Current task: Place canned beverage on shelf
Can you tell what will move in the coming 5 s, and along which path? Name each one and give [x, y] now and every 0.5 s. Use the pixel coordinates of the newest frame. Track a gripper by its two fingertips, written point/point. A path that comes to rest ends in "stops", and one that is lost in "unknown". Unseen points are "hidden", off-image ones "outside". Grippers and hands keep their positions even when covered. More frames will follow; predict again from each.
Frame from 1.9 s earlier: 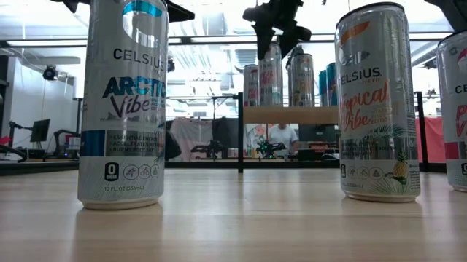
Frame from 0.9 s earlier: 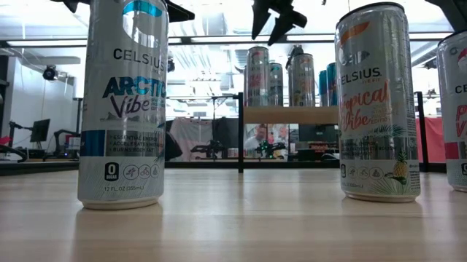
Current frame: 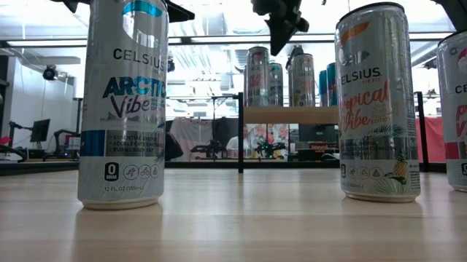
robot's left gripper: [194, 17]/[189, 19] [194, 17]/[189, 19] [194, 17]/[189, 19] [194, 17]/[189, 19] [195, 8]/[187, 6] [195, 8]/[187, 6] [195, 9]/[186, 6] [195, 16]/[188, 14] [191, 29]/[184, 21] [168, 69]/[162, 53] [113, 94]/[105, 83]
robot's right gripper: [275, 56]/[275, 56] [261, 62]/[261, 62] [259, 67]/[260, 68] [256, 61]/[256, 61] [234, 23]/[234, 23] [215, 48]/[215, 48] [224, 37]/[224, 37] [255, 42]/[255, 42] [257, 47]/[257, 47] [260, 55]/[260, 55] [263, 60]/[263, 61]

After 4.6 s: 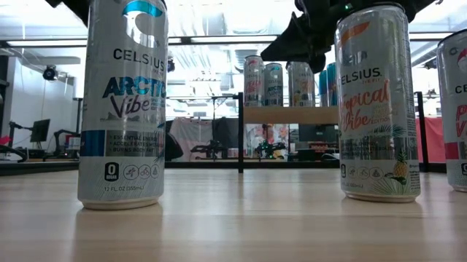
robot's left gripper: [158, 75]/[154, 59] [114, 94]/[107, 84] [123, 96]/[113, 89] [127, 104]/[120, 103] [122, 116]/[114, 115] [123, 124]/[115, 124] [127, 114]/[125, 114] [166, 55]/[168, 46] [165, 53]/[168, 43] [165, 53]/[168, 43] [170, 51]/[173, 41]
robot's right gripper: [260, 56]/[260, 57] [262, 59]/[262, 60] [262, 59]/[262, 60] [263, 60]/[263, 61] [263, 61]/[263, 61] [263, 61]/[263, 61] [260, 55]/[260, 55] [230, 43]/[231, 44] [203, 53]/[203, 53] [184, 48]/[195, 53] [173, 60]/[193, 65]

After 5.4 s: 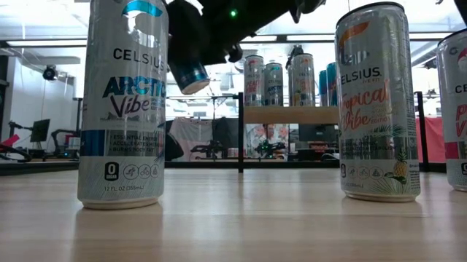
blue and silver can: [182, 53] [183, 54] [229, 38] [276, 22] [299, 13] [319, 35] [334, 51] [331, 53] [305, 10] [287, 0] [285, 0]
robot's left gripper: [176, 47]/[179, 35] [178, 45]/[180, 31] [176, 19]/[174, 4] outside outside [187, 3]/outside [188, 0]/outside [196, 9]/outside outside outside [271, 24]/[278, 5]
robot's right gripper: [164, 63]/[185, 66] [168, 64]/[182, 67] [206, 72]/[217, 70] [259, 32]/[269, 38] [284, 0]/[292, 11] [301, 40]/[311, 48] [319, 58]/[333, 63] [319, 66]/[333, 70] outside/[282, 2] outside outside

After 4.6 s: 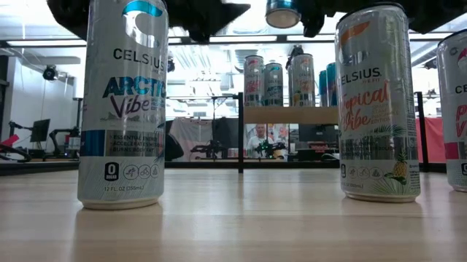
blue and silver can: [285, 0] [285, 0] [285, 1] [285, 4] [285, 7] [283, 11] [282, 15] [282, 15] [312, 30] [334, 50] [341, 67]
robot's left gripper: [252, 3]/outside [274, 20]/[282, 1] [293, 15]/outside [293, 14]/outside [293, 23]/[301, 8] [285, 39]/[295, 27] [284, 37]/[294, 25] [284, 36]/[294, 23] [285, 36]/[296, 18] [258, 6]/outside outside
robot's right gripper: outside outside outside outside outside/[265, 1] outside/[260, 8] outside outside/[275, 1] outside/[299, 9] [326, 27]/[330, 31] [331, 47]/[337, 51]

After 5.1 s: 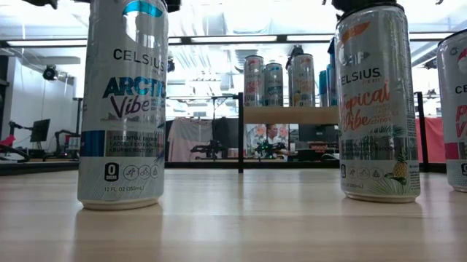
blue and silver can: [343, 71] [342, 77] [339, 79] stops
robot's left gripper: [181, 6]/[182, 1] [154, 3]/[155, 1] [135, 0]/outside [132, 0]/outside [134, 1]/outside [138, 1]/outside [140, 2]/outside stops
robot's right gripper: [329, 52]/[336, 56] [326, 69]/[336, 71] [323, 72]/[333, 74] [324, 72]/[334, 74] [323, 72]/[334, 75] [323, 72]/[334, 75] [322, 74]/[336, 77] [316, 69]/[331, 73] [315, 68]/[330, 72] [313, 65]/[328, 69] [314, 64]/[329, 68]

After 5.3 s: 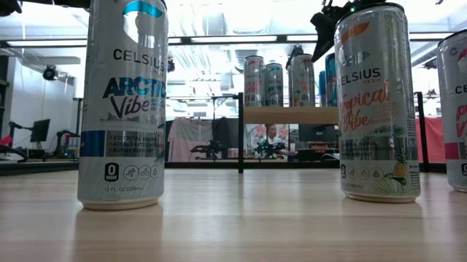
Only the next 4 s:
robot's right gripper: [313, 62]/[328, 67] [310, 44]/[325, 51] [319, 54]/[323, 56] [332, 58]/[332, 58] [336, 58]/[336, 58] [336, 59]/[337, 59] [330, 50]/[331, 50] [335, 54]/[335, 54] [335, 58]/[336, 58]

